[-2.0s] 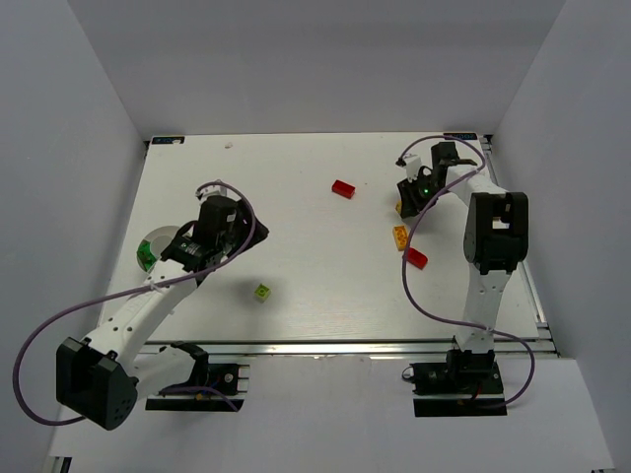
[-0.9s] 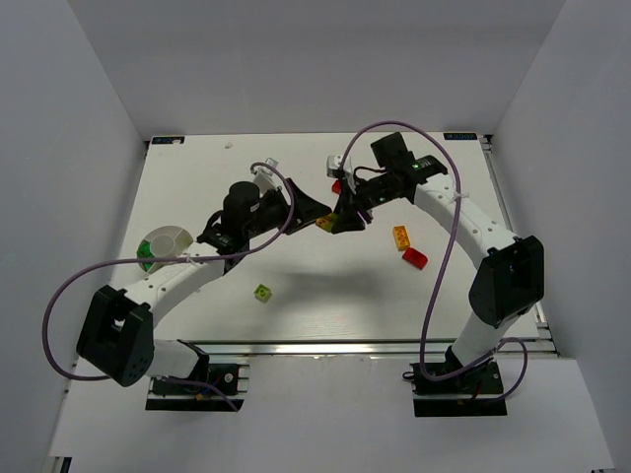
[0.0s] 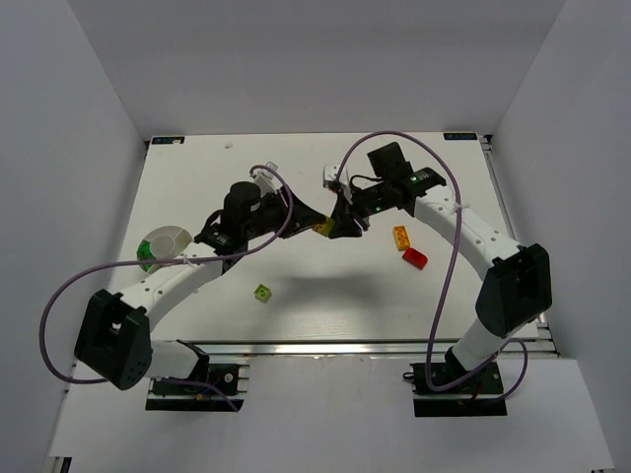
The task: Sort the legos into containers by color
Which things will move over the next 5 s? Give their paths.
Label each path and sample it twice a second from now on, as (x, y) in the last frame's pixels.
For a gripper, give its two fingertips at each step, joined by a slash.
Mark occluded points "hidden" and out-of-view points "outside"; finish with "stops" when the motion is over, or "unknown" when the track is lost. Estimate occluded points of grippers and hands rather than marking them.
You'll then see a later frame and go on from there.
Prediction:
small orange lego brick: (320, 227) (254, 209) (197, 236) hidden (156, 219) (160, 223) (163, 229) hidden hidden hidden hidden
lime green lego brick: (328, 228) (331, 232) (330, 234) (330, 236) (328, 237) (329, 237) (329, 238) (329, 238) (319, 242) (262, 249) (202, 253)
robot's left gripper: (316, 220)/(323, 215) (247, 206)/(257, 199) (185, 233)/(197, 228) (153, 220)/(165, 215) (144, 217)/(155, 212) (151, 221)/(162, 216) (153, 228)/(164, 223) (147, 231)/(167, 221) (146, 205)/(147, 204) (146, 221)/(163, 204) (141, 214)/(160, 195)
robot's right gripper: (329, 235)/(329, 224) (332, 240)/(332, 229) (330, 241)/(331, 231) (330, 244)/(330, 234) (328, 245)/(329, 235) (327, 244)/(328, 234) (328, 246)/(330, 236) (329, 245)/(330, 235) (322, 248)/(321, 237) (270, 258)/(266, 246) (193, 254)/(195, 244)

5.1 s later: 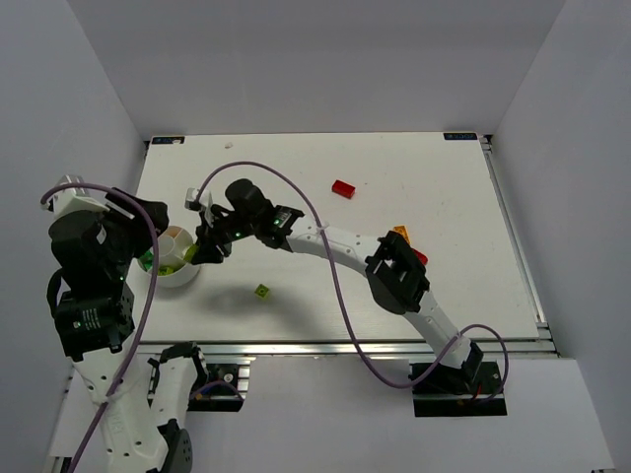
lime green lego brick: (191, 254) (206, 274) (219, 259) (228, 256) (231, 253) (231, 254) (230, 257) (217, 259) (191, 258) (174, 262) (174, 264)
robot's left gripper: (142, 220)/(162, 201) (167, 245)/(176, 235) (202, 248)/(211, 235) (216, 245)/(224, 233) (220, 256)/(229, 243) (224, 259)/(232, 247) (227, 259)/(232, 251) (220, 261)/(226, 252) (181, 260)/(190, 250) (167, 261)/(177, 251) (167, 266)/(178, 257)
robot's right gripper: (190, 261)/(192, 252) (196, 282)/(199, 271) (218, 264)/(218, 251) (228, 264)/(228, 253) (230, 261)/(230, 250) (228, 263)/(229, 252) (228, 266)/(228, 255) (227, 274)/(227, 246) (262, 246)/(265, 232) (296, 231)/(296, 231) (302, 226)/(302, 226)

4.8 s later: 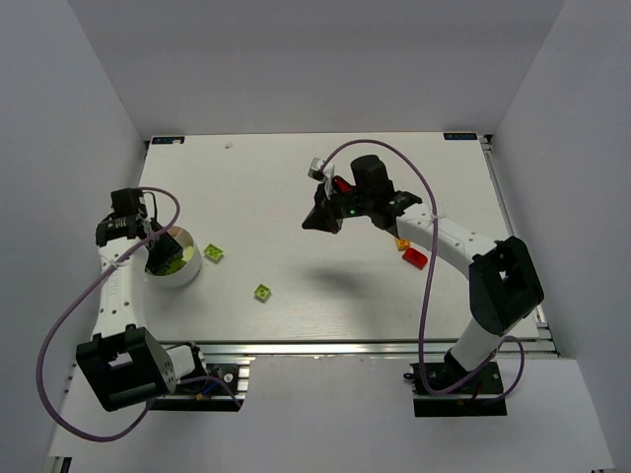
robot's left gripper: (168, 265)/(179, 256) (165, 264)/(175, 254) (162, 265)/(176, 251) (172, 241)/(182, 229) (203, 239)/(220, 220) (253, 264)/(263, 257) (235, 279)/(258, 259) (245, 297)/(268, 280) (256, 290)/(266, 283) (217, 248)/(229, 244) (178, 235)/(190, 238)
robot's right gripper: (301, 226)/(301, 226) (304, 230)/(304, 230) (305, 230)/(305, 230) (312, 232)/(320, 208) (328, 238)/(332, 214) (343, 241)/(345, 235) (346, 238)/(362, 222) (349, 236)/(366, 223) (349, 234)/(365, 223) (354, 232)/(354, 232) (353, 232)/(353, 232)

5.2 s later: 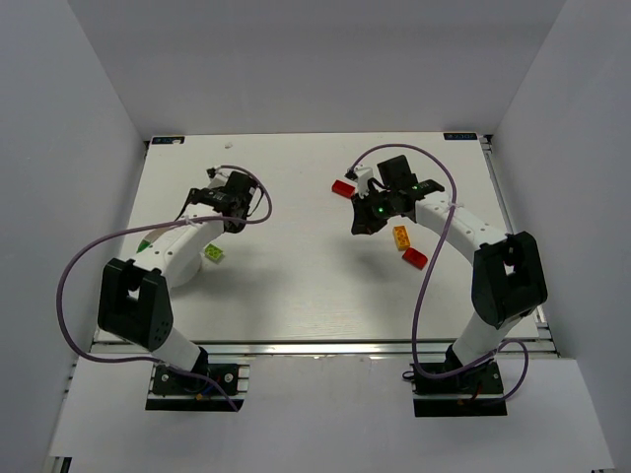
robot's left gripper: (173, 227)/(184, 230) (173, 222)/(183, 226) (170, 229)/(181, 232) (167, 229)/(186, 235) (185, 222)/(185, 222) (206, 220)/(227, 218) (215, 257)/(232, 249) (212, 258)/(227, 249) (209, 259)/(224, 250) (208, 257)/(219, 251) (214, 251)/(224, 246)
robot's right gripper: (353, 232)/(353, 232) (352, 232)/(352, 232) (352, 232)/(352, 232) (352, 232)/(352, 232) (352, 233)/(352, 233) (345, 248)/(357, 234) stops

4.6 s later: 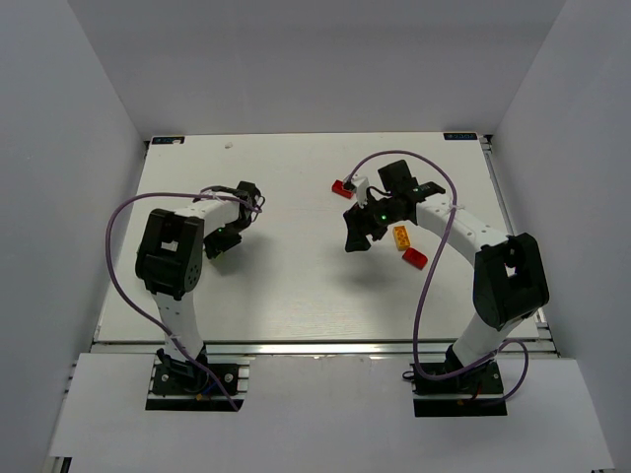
lime green square lego: (214, 254) hidden hidden (193, 237) (190, 240) (187, 241) (185, 241) stops
long orange lego brick: (401, 237) (401, 237) (401, 237) (401, 237) (401, 237) (401, 237) (401, 237) (401, 237) (401, 237) (401, 237) (387, 218)
robot's left gripper: (208, 257)/(219, 251) (214, 249)/(225, 244) (206, 232)/(218, 227) (197, 234)/(210, 231) (182, 241)/(195, 238) (178, 243)/(195, 240) (179, 238)/(193, 236) (194, 201)/(225, 187) (205, 201)/(233, 184) (202, 205)/(230, 187) (200, 205)/(228, 186)
robot's right gripper: (346, 249)/(358, 236) (347, 248)/(359, 235) (346, 249)/(358, 235) (346, 249)/(358, 235) (346, 249)/(358, 235) (346, 249)/(358, 235) (346, 249)/(358, 236) (376, 209)/(391, 200) (400, 233)/(420, 227) (389, 240)/(408, 235) (393, 233)/(401, 231)

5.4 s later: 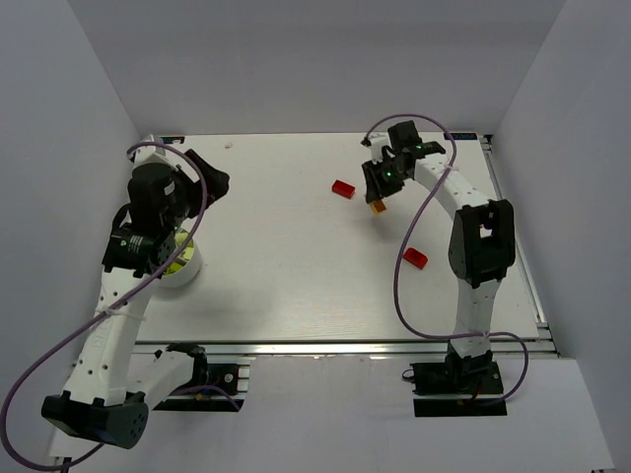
long orange lego brick: (376, 202) (246, 193) (184, 220) (209, 217) (243, 213) (249, 214) (246, 216) (235, 218) (215, 220) (177, 222) (158, 223)
robot's left gripper: (197, 193)/(225, 174) (183, 176)/(209, 157) (187, 183)/(213, 163) (181, 170)/(182, 169) (212, 198)/(237, 181) (239, 204)/(256, 193) (243, 215)/(257, 206) (247, 213)/(254, 209) (196, 228)/(205, 223) (147, 230)/(155, 224) (150, 215)/(157, 209)
robot's right gripper: (367, 201)/(375, 198) (239, 193)/(240, 185) (179, 214)/(183, 207) (209, 224)/(213, 216) (239, 213)/(239, 201) (244, 218)/(244, 206) (244, 218)/(244, 206) (246, 226)/(246, 200) (264, 221)/(267, 203) (287, 226)/(287, 226) (294, 232)/(294, 232)

